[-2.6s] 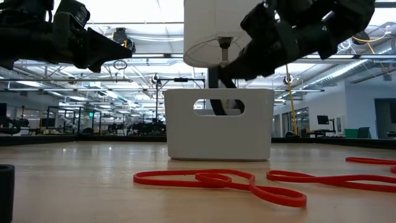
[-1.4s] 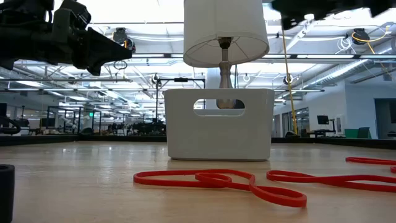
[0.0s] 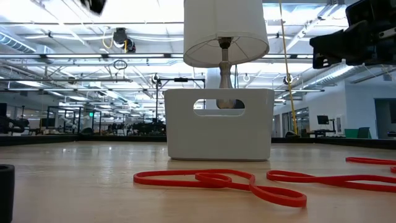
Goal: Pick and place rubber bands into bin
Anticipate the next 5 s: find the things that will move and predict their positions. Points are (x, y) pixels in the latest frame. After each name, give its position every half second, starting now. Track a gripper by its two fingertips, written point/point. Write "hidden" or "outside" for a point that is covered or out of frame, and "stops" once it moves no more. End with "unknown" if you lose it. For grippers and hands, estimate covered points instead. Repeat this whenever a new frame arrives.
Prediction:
robot's left gripper: outside outside outside outside (0, 145)/outside outside outside outside outside (107, 18)/(106, 18) (144, 16)/(144, 16)
robot's right gripper: (315, 42)/(315, 42) (319, 43)/(319, 43) (327, 31)/(327, 31) (327, 31)/(327, 31) (327, 34)/(327, 34) (323, 39)/(323, 39) stops

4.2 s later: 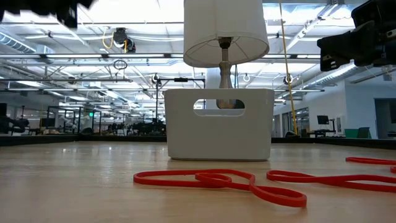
wide black rubber band: hidden hidden hidden (231, 77) (230, 105) hidden hidden hidden hidden hidden hidden
robot's left gripper: outside (112, 17)/(111, 17) (177, 15)/(177, 14) (229, 89)/(229, 89) (228, 108)/(228, 108) (227, 95)/(225, 94) (181, 19)/(181, 19) (138, 43)/(138, 43) (136, 50)/(136, 50) (137, 57)/(137, 57) (137, 57)/(137, 56)
robot's right gripper: (323, 39)/(323, 39) (323, 39)/(323, 39) (323, 38)/(323, 38) (323, 39)/(323, 39) (323, 39)/(323, 39) (323, 39)/(323, 39) (323, 43)/(323, 43) (324, 56)/(324, 56) (333, 29)/(322, 35) outside/(353, 46) outside/(387, 131)

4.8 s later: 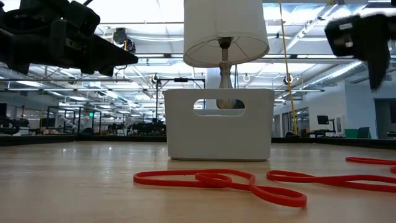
red rubber band: (379, 163) (379, 163) (379, 163) (379, 162) (379, 162) (379, 162) (379, 162) (378, 150) (367, 70) (343, 53) (343, 64)
robot's left gripper: (137, 57)/(137, 57) (137, 57)/(137, 56) (137, 57)/(137, 56) (137, 59)/(136, 58) (137, 60)/(136, 59) (137, 60)/(136, 60) (137, 61)/(136, 60) (137, 62)/(136, 62) (137, 63)/(136, 63) stops
robot's right gripper: outside/(373, 81) outside outside outside (378, 62)/(378, 62) outside outside outside (357, 17)/(357, 17) (341, 8)/(341, 8) (335, 19)/(335, 19)

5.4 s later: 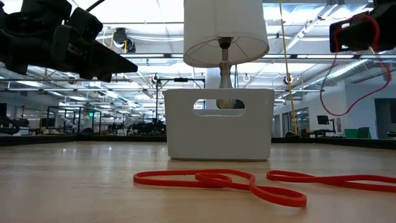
red rubber band: (356, 64) (333, 57) (309, 49) (273, 66) (236, 95) (233, 105) hidden hidden hidden hidden hidden
robot's left gripper: (137, 66)/(136, 65) (138, 67)/(137, 67) (139, 62)/(138, 62) (139, 62)/(138, 62) (139, 63)/(138, 62) (139, 63)/(138, 62) (138, 64)/(138, 63) (140, 61)/(139, 60) outside (201, 22)/(201, 20) (238, 54)/(228, 42)
robot's right gripper: (337, 31)/(337, 31) (323, 41)/(323, 41) (305, 22)/(305, 22) (252, 10)/(252, 10) (235, 73)/(235, 73) (232, 76)/(231, 77) (264, 58)/(259, 60) (307, 49)/(307, 49) (317, 41)/(317, 41) (313, 45)/(313, 45) (311, 50)/(310, 50)

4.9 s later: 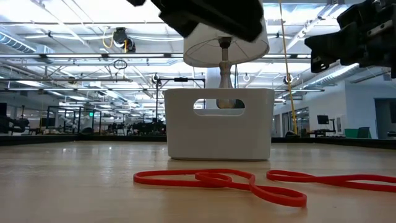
red rubber band: (222, 185) (223, 186) (225, 186) (233, 188) (176, 53) (127, 2) (108, 40) (95, 70) (113, 71) (181, 85) (223, 99)
robot's left gripper: (248, 25)/(245, 12) (190, 149)/(157, 168) (171, 187)/(145, 201) outside outside outside outside (101, 32)/(101, 32) (119, 22)/(119, 22) (187, 8)/(187, 8) (218, 78)/(218, 78)

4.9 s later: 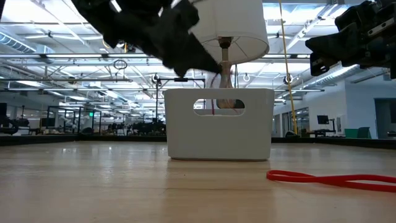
robot's left gripper: (220, 66)/(220, 66) (217, 76)/(217, 73) (187, 29)/(186, 28) (150, 28)/(150, 28) (129, 40)/(129, 40) (117, 29)/(117, 29) (102, 26)/(101, 26) (106, 28)/(105, 28) (104, 18)/(103, 18) (102, 11)/(101, 10) (102, 11)/(102, 11)
robot's right gripper: (312, 52)/(312, 52) (312, 50)/(312, 50) (312, 51)/(312, 51) (311, 50)/(311, 50) (311, 51)/(311, 51) (308, 52)/(308, 52) (308, 59)/(308, 59) (323, 42)/(323, 42) outside (344, 36)/(333, 45) (360, 103)/(334, 115)

